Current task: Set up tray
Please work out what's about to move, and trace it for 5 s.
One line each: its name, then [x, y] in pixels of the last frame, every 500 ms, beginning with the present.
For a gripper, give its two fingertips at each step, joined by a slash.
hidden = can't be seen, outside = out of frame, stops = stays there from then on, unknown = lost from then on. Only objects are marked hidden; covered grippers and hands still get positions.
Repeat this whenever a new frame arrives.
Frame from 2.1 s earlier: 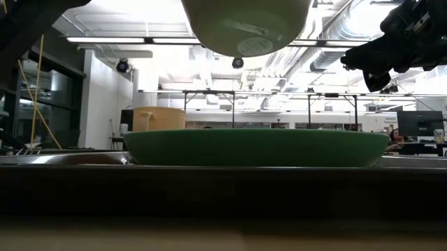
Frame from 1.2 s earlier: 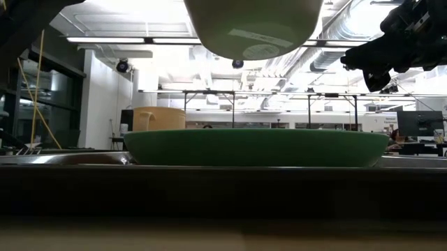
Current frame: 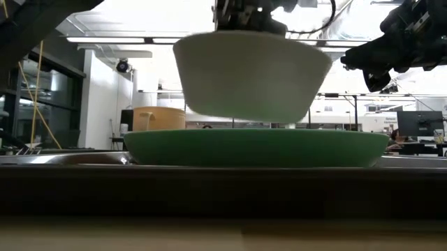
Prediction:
white bowl: [250, 78] [252, 87] [253, 96] [254, 102] [262, 103] [263, 109] [257, 117] [254, 123] [252, 125] [250, 125] [247, 126]
robot's left gripper: [234, 93]/[234, 93] [235, 106]/[235, 106] [238, 110]/[238, 110] [238, 110]/[238, 110] [244, 114]/[244, 114] [242, 123]/[242, 122] [240, 125]/[240, 124] [239, 126]/[240, 125] [239, 126]/[240, 125] [238, 127]/[238, 126] [235, 127]/[236, 126]

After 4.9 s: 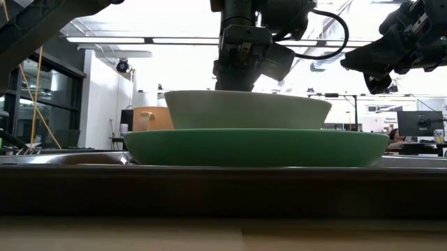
robot's left gripper: [235, 127]/[236, 126] [236, 127]/[237, 126] [237, 127]/[237, 126] [237, 127]/[237, 126] [237, 126]/[237, 125] [237, 127]/[237, 126] [242, 126]/[244, 122] [236, 101]/[238, 97] [223, 64]/[225, 58] [219, 38]/[221, 29] [215, 17]/[216, 7]

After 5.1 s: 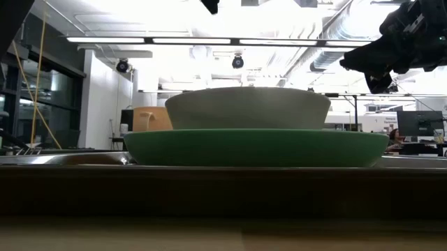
robot's left gripper: [214, 14]/[215, 3] outside outside outside outside outside [194, 1]/outside [179, 13]/[176, 5] [163, 34]/[159, 25] [149, 47]/[143, 37] [129, 56]/[122, 47]

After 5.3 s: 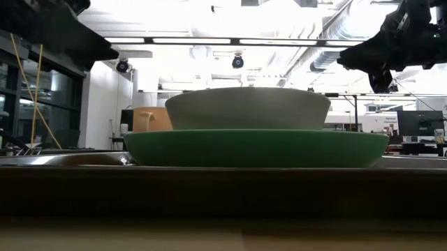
robot's left gripper: [119, 55]/[111, 45] [107, 56]/[97, 46] [102, 64]/[92, 55] [103, 68]/[94, 60] [102, 71]/[94, 64] [101, 74]/[93, 66] [100, 76]/[92, 69] [100, 77]/[92, 70] [98, 80]/[90, 74] [96, 83]/[88, 77] [96, 83]/[88, 77]
robot's right gripper: [339, 55]/[338, 59] [339, 52]/[338, 56] [357, 45]/[357, 49] [376, 20]/[374, 26] [388, 29]/[386, 37] [408, 23]/[408, 32] outside outside outside outside outside

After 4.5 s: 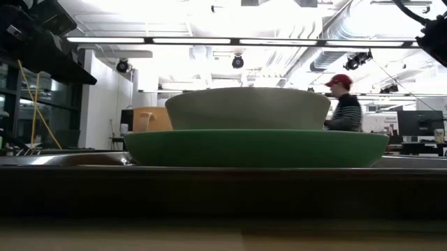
red cloth napkin: hidden hidden hidden hidden hidden hidden hidden hidden hidden [445, 144] [435, 142]

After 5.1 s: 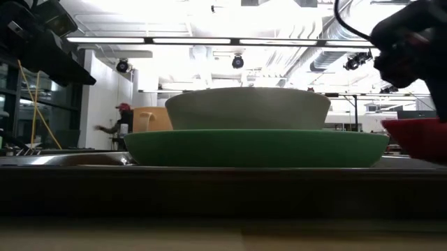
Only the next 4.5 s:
red cloth napkin: [433, 142] [418, 138] [409, 144] [405, 153] [404, 160] [403, 161] stops
robot's right gripper: outside [392, 112]/[393, 112] [378, 124]/[378, 124] [366, 142]/[366, 142] [360, 147]/[360, 147] [360, 152]/[360, 152] [356, 150]/[356, 150] [360, 159]/[360, 159] [355, 162]/[355, 162] [355, 158]/[355, 158]

